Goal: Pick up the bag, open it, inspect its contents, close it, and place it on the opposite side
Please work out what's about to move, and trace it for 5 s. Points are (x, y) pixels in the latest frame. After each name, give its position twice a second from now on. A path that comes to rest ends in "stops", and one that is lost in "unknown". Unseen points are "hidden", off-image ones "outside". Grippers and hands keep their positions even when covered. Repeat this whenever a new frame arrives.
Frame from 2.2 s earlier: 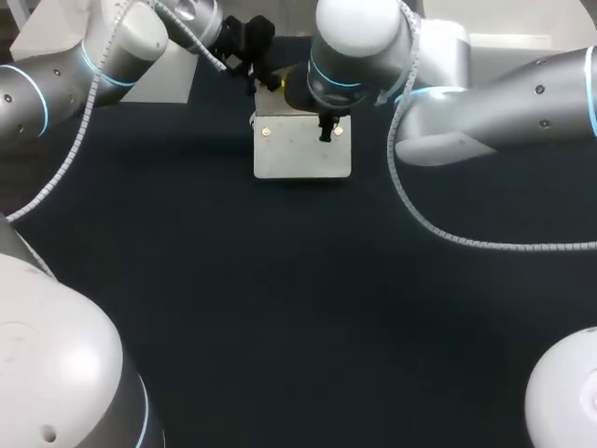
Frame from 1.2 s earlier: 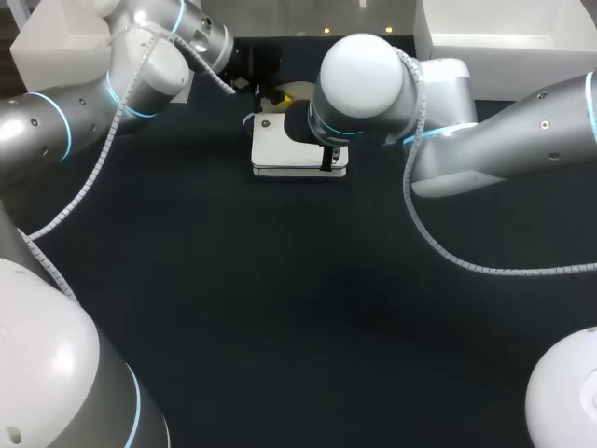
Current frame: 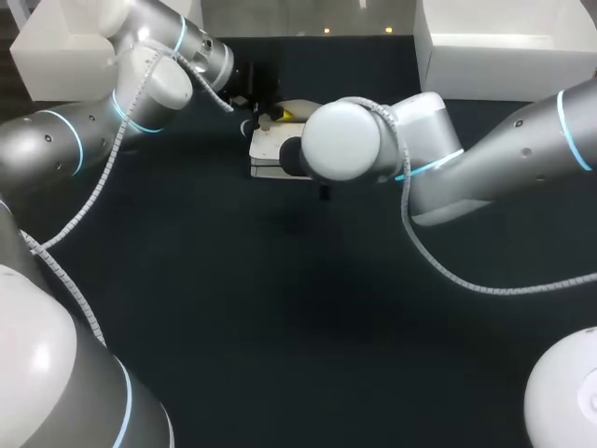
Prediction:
white handbag: (297, 141) (297, 142) (298, 143) (297, 146) (297, 149) stops
robot's left gripper: (287, 111) (288, 113) (289, 114) (289, 116) (289, 125) (287, 115) (286, 129) (283, 137) stops

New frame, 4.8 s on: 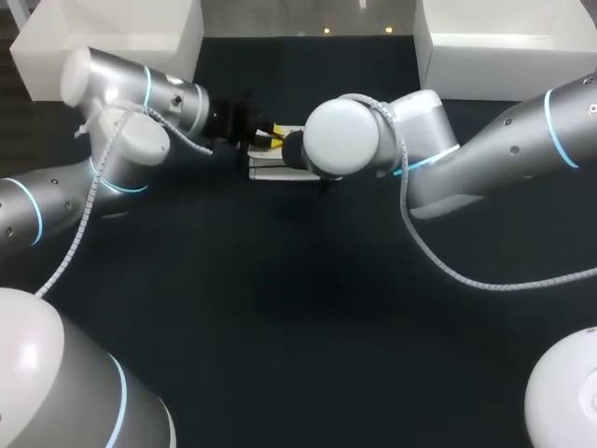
robot's left gripper: (278, 136) (282, 135) (283, 135) (281, 129) (267, 121) (247, 118) (241, 119) (244, 117) (238, 109) (238, 110) (233, 116)
robot's right gripper: (325, 155) (326, 154) (326, 155) (325, 155) (329, 149) (338, 129) (342, 119) (341, 117) (349, 100) (358, 102) (364, 105)

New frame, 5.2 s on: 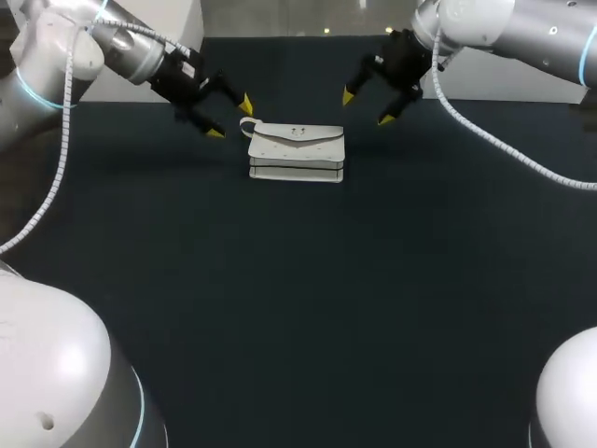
robot's left gripper: (232, 118) (235, 123) (238, 120) (240, 127) (253, 126) (256, 125) (260, 127) (260, 130) stops
robot's right gripper: (366, 109) (365, 117) (364, 119) (357, 123) (347, 128) (342, 128) (338, 131) (339, 137) (339, 142) stops

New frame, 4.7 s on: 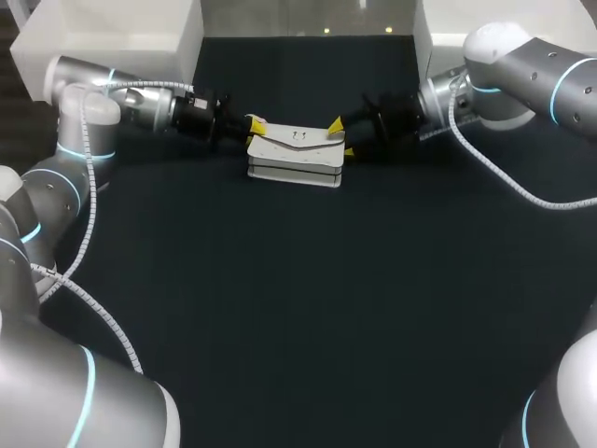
white handbag: (296, 154) (294, 153) (293, 153) (292, 153) (291, 153) (300, 152) (321, 150) (342, 147) (368, 143) (396, 137) (431, 126)
robot's left gripper: (259, 133) (257, 131) (246, 122) (223, 120) (215, 120) (210, 120) (201, 126) (191, 121) (186, 120) (160, 114) (146, 108)
robot's right gripper: (338, 142) (338, 142) (344, 140) (344, 145) (339, 152) (337, 152) (363, 145) (389, 141) (392, 142) (446, 129) (481, 118)

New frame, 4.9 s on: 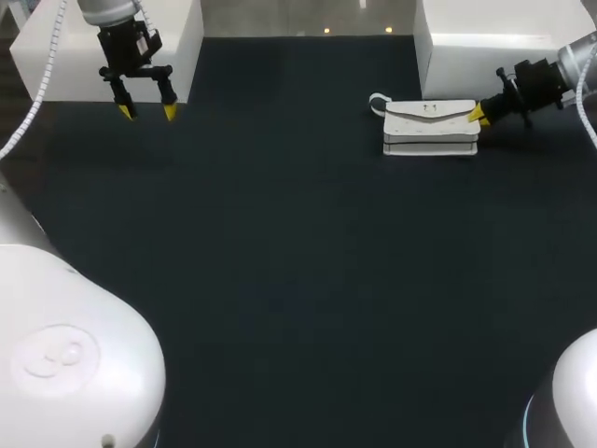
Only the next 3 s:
white handbag: (429, 127) (438, 124) (444, 122) (487, 113) (490, 112) stops
robot's left gripper: (149, 110) (138, 109) stops
robot's right gripper: (476, 120) (485, 118) (491, 116) (533, 105) (535, 104) (544, 102) (560, 95)

